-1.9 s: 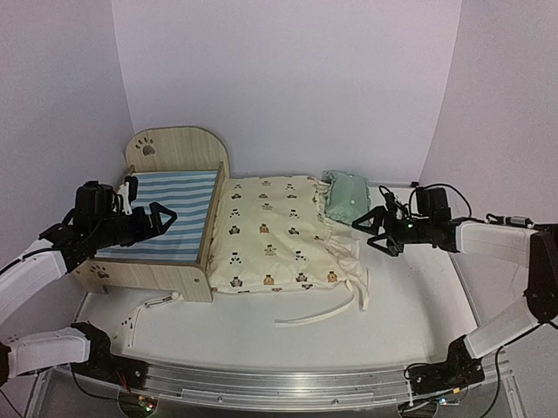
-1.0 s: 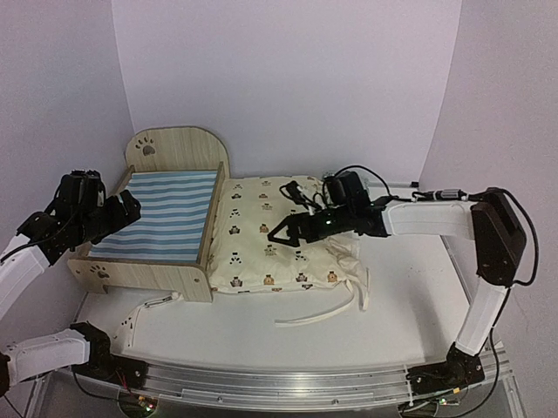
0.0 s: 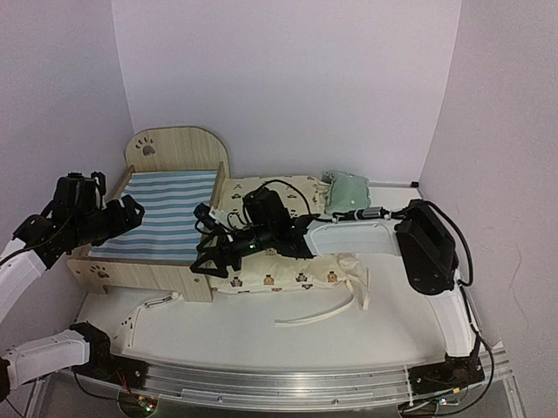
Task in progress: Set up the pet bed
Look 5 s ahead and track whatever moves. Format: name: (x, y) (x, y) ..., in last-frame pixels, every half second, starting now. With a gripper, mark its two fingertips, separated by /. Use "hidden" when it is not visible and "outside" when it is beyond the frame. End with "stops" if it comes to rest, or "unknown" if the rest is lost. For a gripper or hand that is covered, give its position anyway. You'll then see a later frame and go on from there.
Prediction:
wooden pet bed frame with striped base: (157, 219) (157, 219) (170, 225) (180, 232) (189, 239) (189, 239) (189, 239) (189, 239) (188, 239) (191, 240) (201, 243)
cream bear-print ruffled cushion: (278, 237) (278, 237) (289, 241) (305, 255) (320, 269) (320, 270) (320, 271) (320, 271) (320, 271) (327, 279) (340, 295)
small green pillow: (347, 198) (347, 198) (356, 200) (375, 210) (394, 219) (394, 219) (394, 219) (394, 219) (394, 219) (405, 226) (420, 236)
robot's left gripper: (115, 224)/(142, 210) (123, 234)/(148, 220) (150, 250)/(171, 237) (173, 259)/(193, 250) (172, 252)/(194, 244) (158, 244)/(187, 235) (148, 245)/(177, 235) (147, 251)/(176, 240) (150, 256)/(179, 247) (152, 257)/(181, 248) (150, 252)/(179, 242)
robot's right gripper: (193, 269)/(199, 250) (189, 278)/(191, 268) (207, 284)/(208, 281) (207, 310)/(209, 307) (196, 335)/(207, 308) (242, 282)/(262, 247) (259, 178)/(284, 160) (266, 186)/(282, 174) (262, 176)/(271, 169) (271, 182)/(274, 179) (289, 195)/(292, 192)

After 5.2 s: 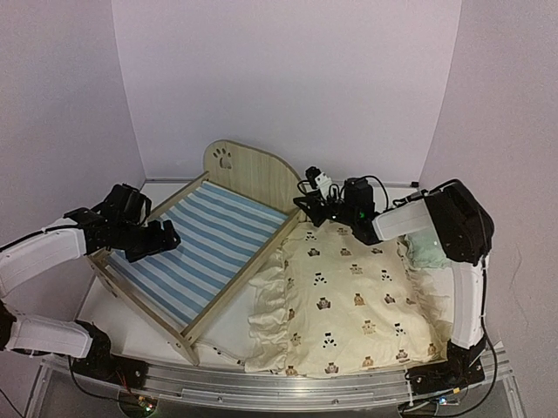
wooden pet bed frame with striped base: (207, 244) (228, 239) (247, 234) (253, 229) (243, 222) (239, 219) stops
cream bear-print ruffled cushion: (344, 302) (354, 312) (362, 320) (363, 322) (360, 326) (358, 327) (358, 327) (358, 326) (359, 325) (354, 323) (338, 318)
small green pillow: (426, 239) (434, 247) (439, 253) (439, 253) (439, 253) (439, 253) (439, 253) (439, 253) (437, 253) (434, 256) (426, 263)
robot's left gripper: (150, 250)/(178, 240) (147, 232)/(178, 220) (128, 244)/(161, 232) (151, 252)/(180, 238) (150, 240)/(179, 228) (145, 230)/(173, 217) (135, 217)/(164, 204) (137, 194)/(169, 182) (157, 204)/(189, 196) (170, 208)/(199, 202) (188, 202)/(214, 197)
robot's right gripper: (298, 200)/(301, 197) (328, 212)/(331, 210) (349, 217)/(353, 216) (355, 224)/(359, 223) (336, 226)/(340, 225) (327, 231)/(340, 228) (330, 235)/(363, 224) (355, 260)/(389, 254) (358, 301)/(363, 299) (352, 269)/(352, 269) (340, 238)/(340, 238)

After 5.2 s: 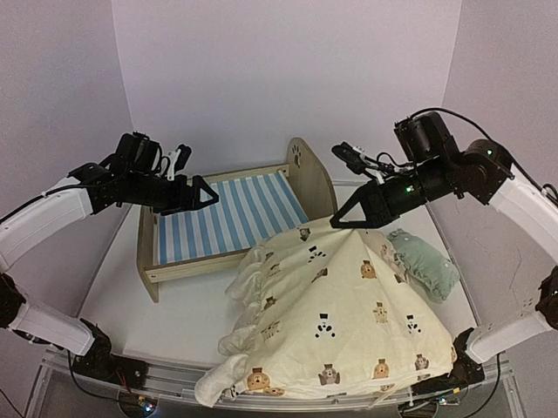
cream bear-print ruffled cushion: (333, 316) (286, 253) (261, 236) (254, 237) (252, 242) (256, 244) (253, 234) (243, 213) (236, 206) (235, 211) (234, 215)
small green pillow: (424, 265) hidden (371, 266) stops
robot's left gripper: (192, 204)/(217, 198) (182, 192)/(209, 186) (138, 179)/(171, 169) (152, 203)/(184, 195) (157, 242)/(187, 235) (178, 255)/(196, 249) (190, 234)/(190, 234) (186, 151)/(186, 151) (177, 195)/(177, 195) (176, 169)/(176, 169) (159, 198)/(173, 197)
robot's right gripper: (333, 223)/(333, 223) (282, 152)/(282, 152) (255, 153)/(255, 153) (245, 183)/(276, 183) (277, 181)/(310, 175) (284, 231)/(306, 224) (289, 219)/(289, 219) (278, 176)/(278, 176) (266, 215)/(266, 215) (261, 207)/(261, 207) (261, 210)/(275, 204)

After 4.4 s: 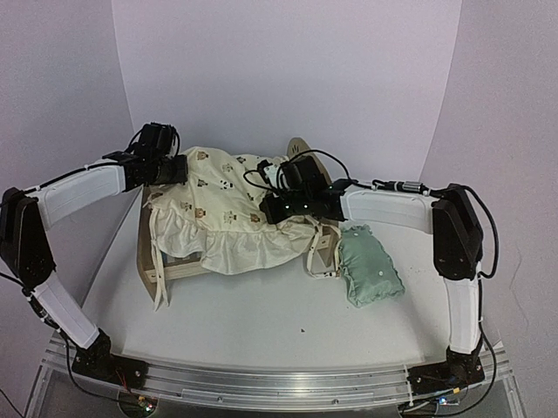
wooden pet bed frame with striped base: (239, 219) (239, 219) (239, 219) (240, 220) (248, 222) (256, 226) (264, 229) (271, 231) (275, 233) (279, 235) (282, 236)
cream bear-print ruffled cushion: (235, 210) (234, 214) (234, 218) (235, 218) (240, 219) (248, 222) (256, 225) (262, 227) (265, 229) (268, 231) (270, 233)
small green pillow: (369, 266) (369, 266) (369, 266) (369, 266) (370, 266) (378, 271) (386, 276) (392, 280) (397, 284) (401, 287) (405, 290)
robot's left gripper: (178, 171)/(178, 171) (165, 195)/(172, 195) (142, 195)/(175, 189) (139, 215)/(171, 210) (137, 226)/(167, 219) (141, 231)/(169, 225) (156, 236)/(183, 229) (180, 242)/(205, 236) (178, 241)/(208, 236) (155, 225)/(188, 217) (145, 226)/(176, 216)
robot's right gripper: (262, 208)/(262, 208) (262, 209)/(269, 206) (262, 193)/(292, 184) (287, 216)/(318, 206) (322, 196)/(353, 190) (323, 189)/(344, 185) (346, 208)/(350, 207) (378, 230)/(383, 229) (378, 204)/(414, 199) (285, 173)/(317, 162) (211, 240)/(232, 226)

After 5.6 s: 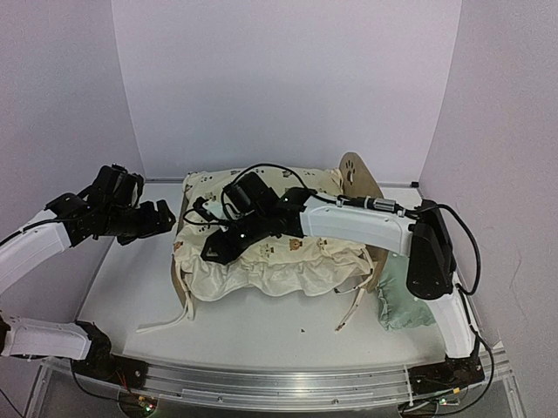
cream bear-print ruffled cushion: (270, 233) (272, 231) (270, 233) (273, 230) (276, 228) (282, 227) stops
robot's left gripper: (143, 230)/(174, 219) (147, 231)/(177, 222) (148, 231)/(177, 222) (149, 232)/(178, 223) (168, 234)/(193, 228) (188, 245)/(209, 244) (216, 262)/(229, 265) (228, 256)/(228, 256) (218, 240)/(218, 240) (212, 225)/(212, 225) (208, 212)/(208, 212)
robot's right gripper: (204, 258)/(213, 251) (213, 254)/(213, 254) (204, 252)/(220, 238) (205, 260)/(209, 257) (219, 235)/(219, 235) (246, 203)/(246, 203) (246, 206)/(246, 206) (247, 209)/(247, 209) (248, 212)/(248, 212) stops

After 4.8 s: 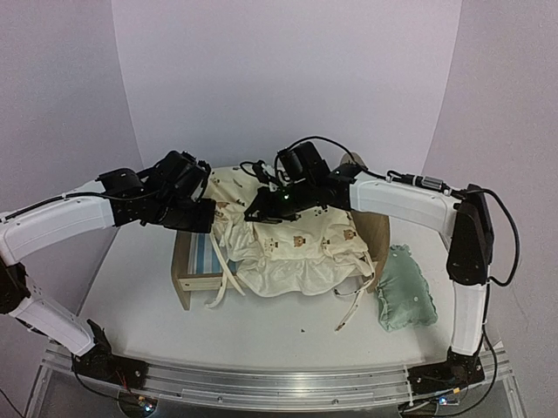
robot's left gripper: (209, 219)/(209, 219) (205, 212)/(205, 212) (200, 194)/(200, 194) (192, 186)/(192, 186) (184, 176)/(184, 176) (178, 194)/(187, 199) (194, 240)/(211, 249) (209, 252)/(225, 258) (216, 257)/(230, 263) (224, 259)/(224, 259) (209, 236)/(209, 236)

